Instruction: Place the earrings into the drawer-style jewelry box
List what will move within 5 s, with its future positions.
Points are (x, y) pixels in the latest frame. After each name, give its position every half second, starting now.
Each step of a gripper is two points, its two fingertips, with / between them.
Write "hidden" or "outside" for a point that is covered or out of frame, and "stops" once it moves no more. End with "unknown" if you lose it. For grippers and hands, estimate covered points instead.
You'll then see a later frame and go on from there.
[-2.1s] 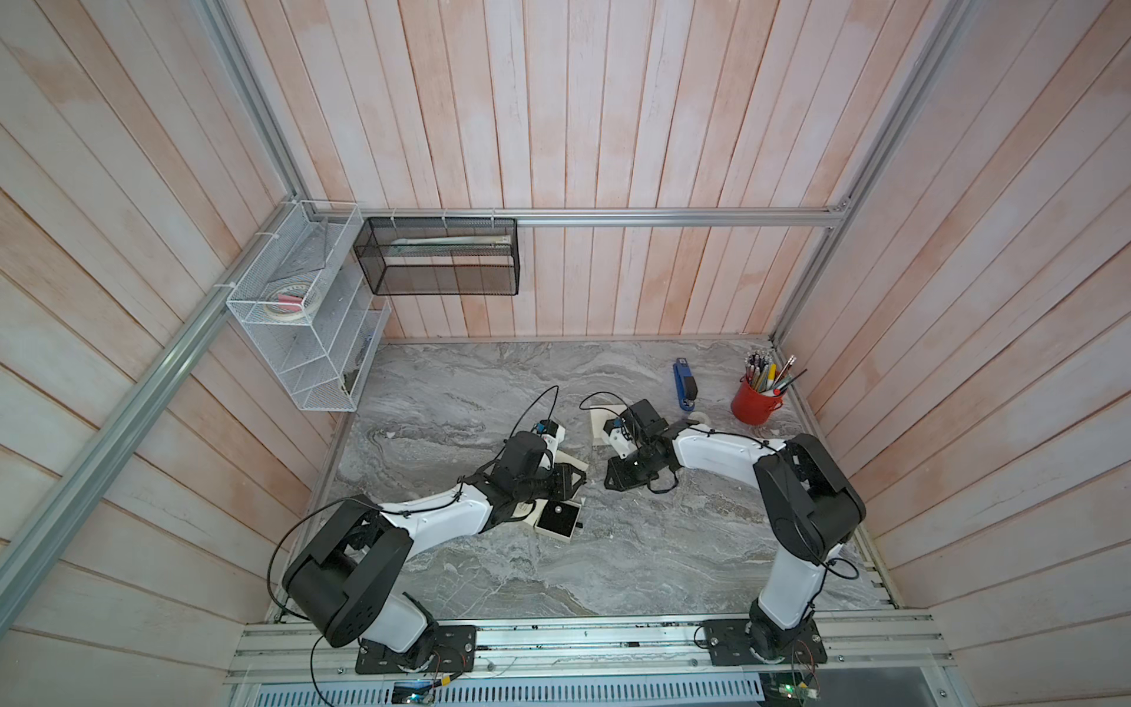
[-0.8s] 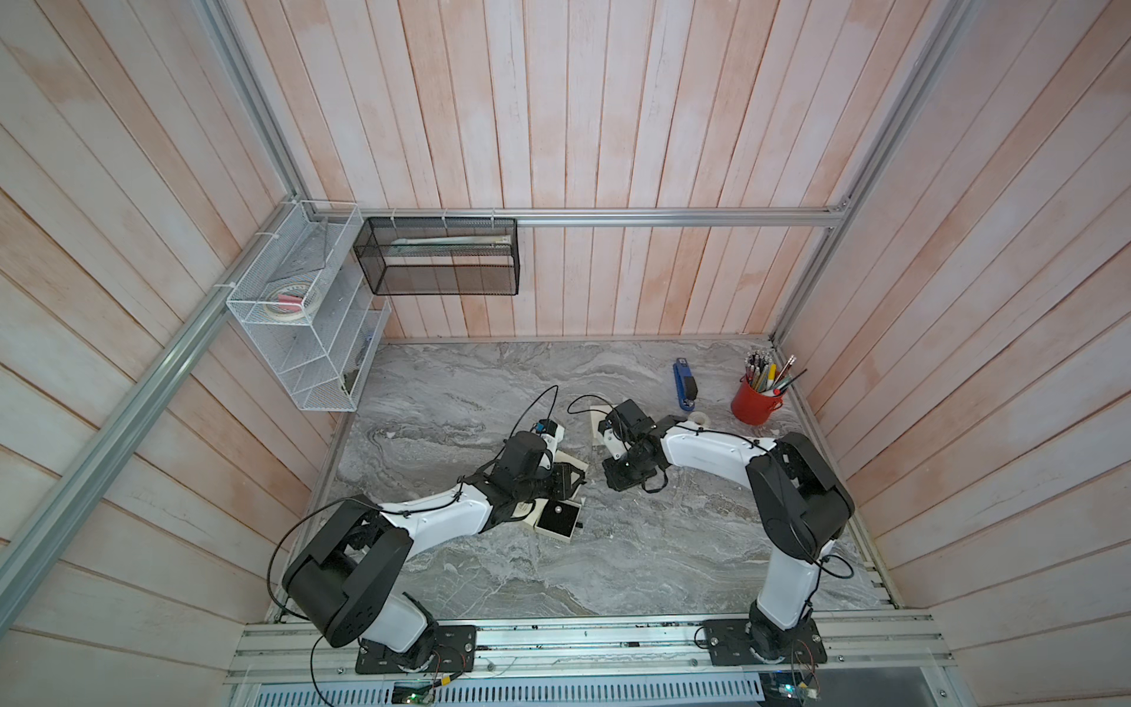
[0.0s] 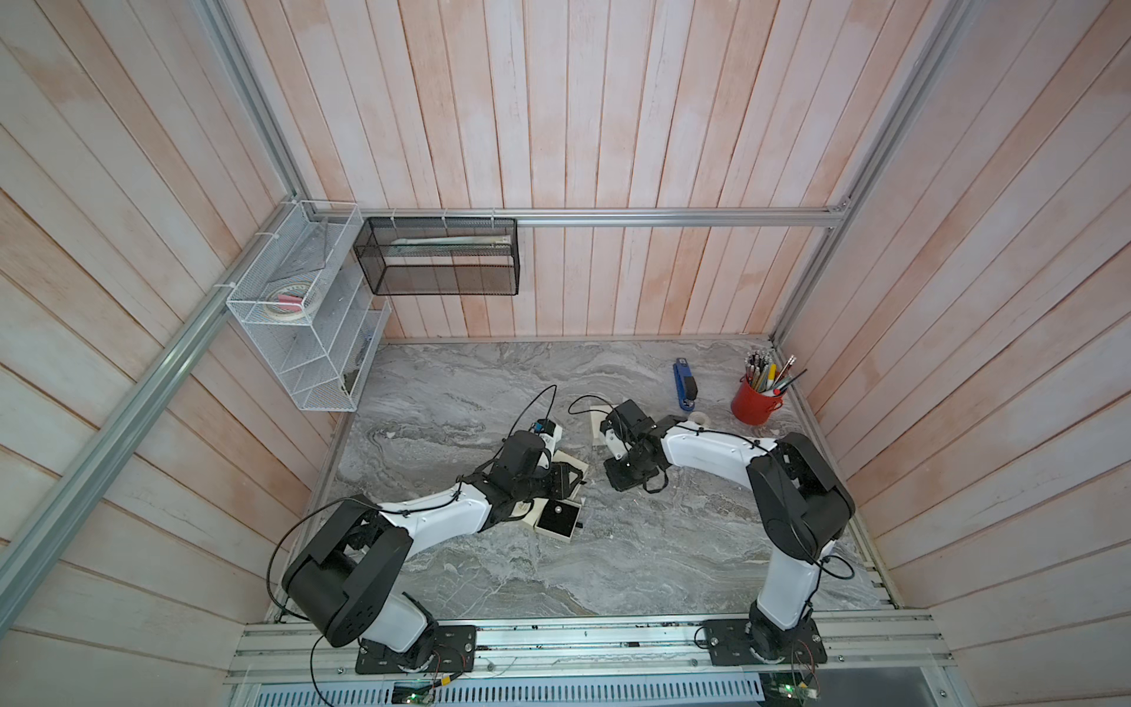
robot's left gripper: (569, 474)/(582, 475) (567, 473)/(580, 474) (566, 472)/(579, 473) (564, 472)/(577, 472) (561, 469)/(574, 470) (541, 465)/(553, 464) (522, 484)/(536, 481) (510, 506)/(525, 499) (510, 517)/(530, 505) (519, 514)/(536, 503) (535, 494)/(550, 485)
robot's right gripper: (613, 484)/(620, 482) (614, 485)/(620, 482) (614, 484)/(620, 482) (612, 483)/(618, 481) (612, 482)/(616, 480) (611, 486)/(614, 483) (604, 481)/(606, 477) (575, 490)/(577, 485) stops

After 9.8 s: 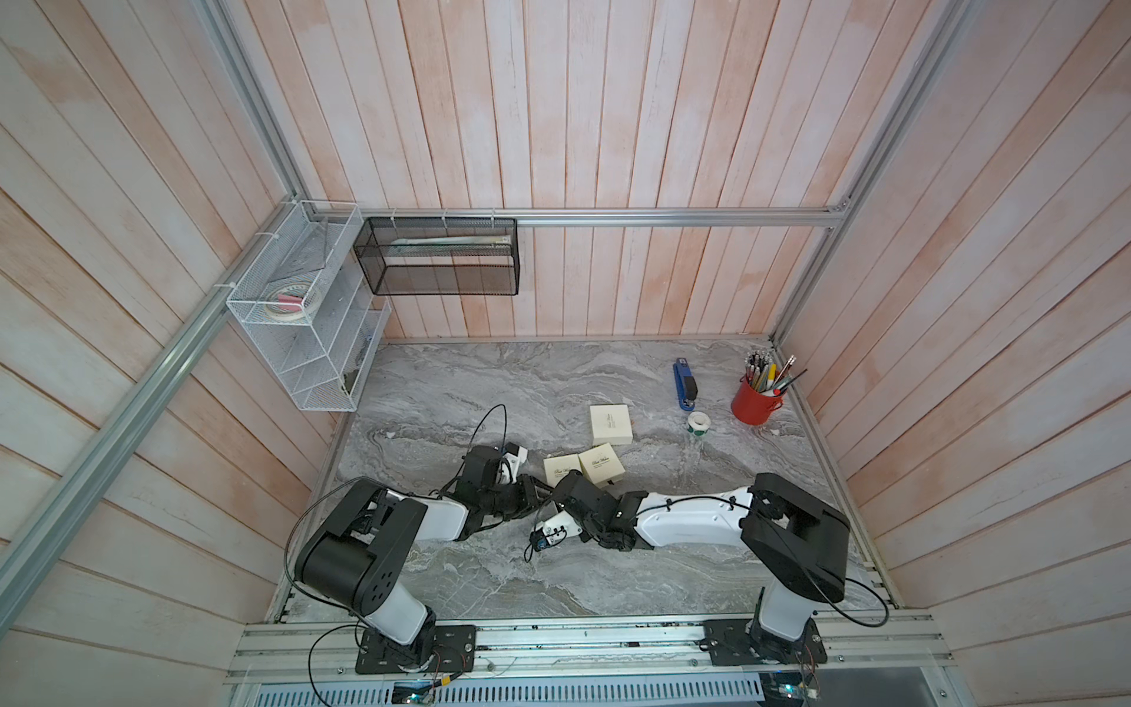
robot's left gripper: (551, 498)/(557, 493) (551, 497)/(557, 493) (542, 492)/(549, 489) (549, 505)/(557, 502) (551, 508)/(557, 506) (551, 507)/(557, 506) (552, 507)/(558, 505) (539, 485)/(552, 483) (541, 439)/(559, 436) (550, 447)/(568, 444) (552, 451)/(569, 448)
robot's right gripper: (569, 504)/(565, 496) (570, 502)/(566, 493) (572, 470)/(572, 470) (568, 473)/(568, 473) (564, 493)/(564, 493) (564, 496)/(564, 496) (563, 499)/(563, 499) (571, 470)/(574, 467) (588, 491)/(594, 487) (585, 530)/(601, 515) (579, 528)/(597, 512)

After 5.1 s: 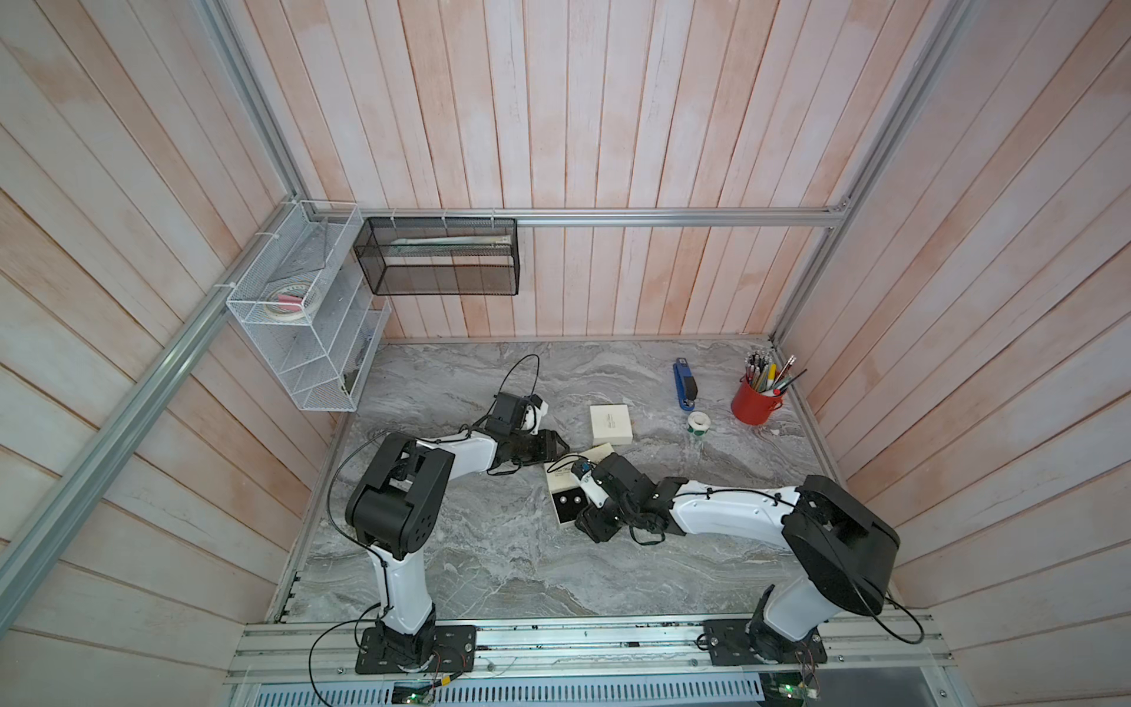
cream drawer-style jewelry box: (567, 490) (563, 487) (553, 485) (546, 476) (543, 475) (541, 475) (530, 469) (506, 461) stops
robot's left gripper: (552, 453)/(569, 450) (549, 459)/(565, 456) (524, 467)/(540, 463) (517, 472)/(536, 466) (514, 468)/(535, 461) (518, 467)/(536, 460) (516, 465)/(534, 457) (491, 462)/(509, 452) (468, 455)/(486, 443) (484, 445)/(500, 433) (483, 434)/(502, 421)
robot's right gripper: (577, 524)/(595, 508) (577, 518)/(592, 504) (570, 510)/(582, 497) (567, 486)/(578, 476) (568, 481)/(573, 476) (568, 484)/(572, 481) (548, 471)/(552, 468) (524, 455)/(528, 452) (504, 453)/(508, 449) (517, 446)/(521, 443) (544, 437)/(552, 432)

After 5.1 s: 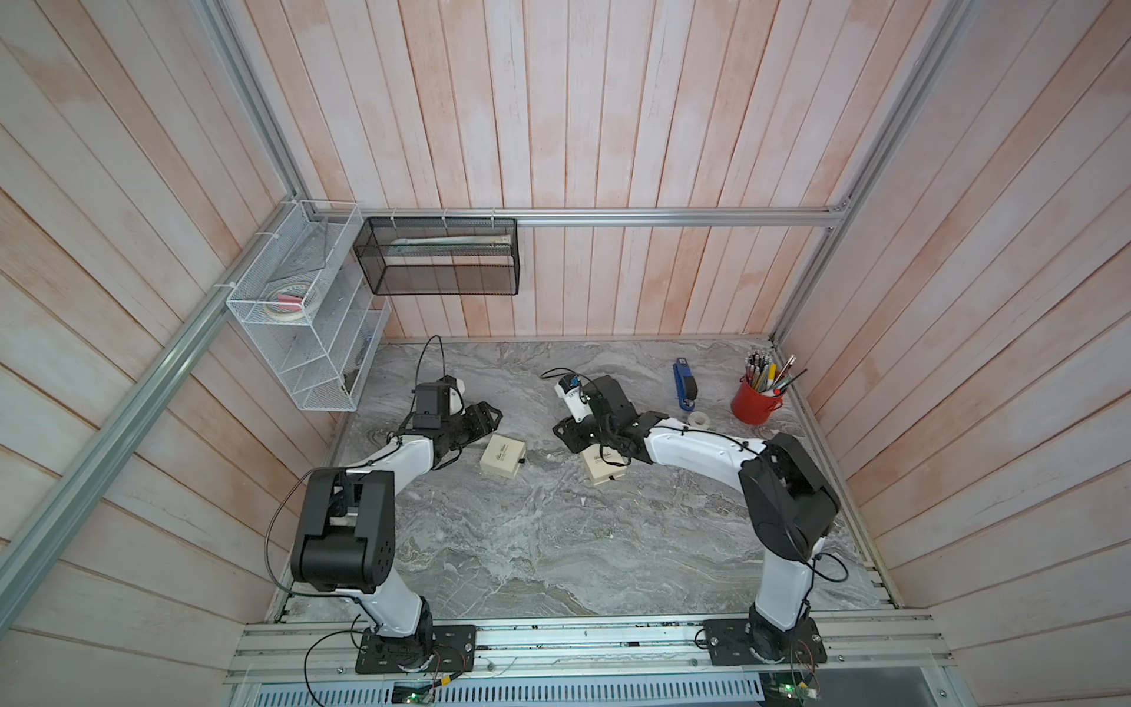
cream drawer-style jewelry box: (504, 456) (504, 456) (504, 456) hidden hidden hidden (507, 449) (515, 434) stops
cream drawer-style jewelry box: (604, 465) (604, 465) (598, 465) (576, 469) (562, 475) (558, 479) stops
robot's left gripper: (481, 427)/(502, 415) (541, 434)/(575, 432) (538, 440)/(573, 437) (524, 443)/(558, 438) (511, 453)/(543, 447) (508, 469)/(537, 463) (498, 473)/(532, 462) (516, 449)/(545, 443) (529, 465)/(551, 464) stops
robot's right gripper: (554, 431)/(565, 425) (600, 441)/(624, 438) (596, 450)/(614, 449) (571, 459)/(584, 453) (546, 475)/(556, 465) (568, 450)/(583, 438) (580, 462)/(595, 451) (585, 472)/(600, 462) (576, 502)/(586, 491) (571, 500)/(579, 491) (568, 496)/(573, 490)

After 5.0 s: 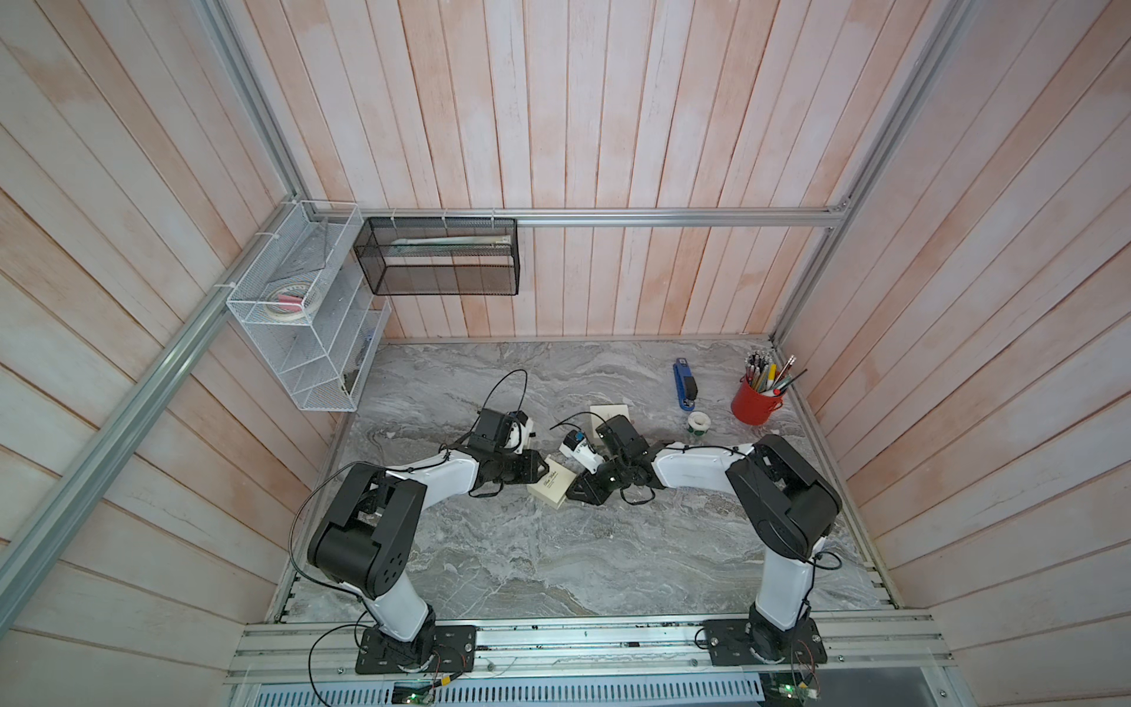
cream drawer-style jewelry box: (553, 483) (544, 478) (531, 474) (537, 476) (545, 479) stops
robot's left gripper: (535, 471)/(548, 471) (525, 467)/(538, 466) (509, 466)/(523, 464) (512, 466)/(525, 464) (512, 467)/(526, 464) (513, 466)/(526, 464) (501, 468)/(527, 463) (522, 454)/(552, 453) (549, 473)/(579, 476) (552, 493)/(581, 496) (552, 492)/(581, 496)
robot's right gripper: (567, 496)/(572, 490) (561, 487)/(561, 487) (549, 480)/(549, 480) (560, 490)/(560, 490) (570, 497)/(570, 497) (573, 499)/(573, 499) (576, 497)/(581, 492) (602, 481)/(611, 478) (617, 502)/(625, 503) (614, 521)/(618, 521) (612, 520)/(617, 521)

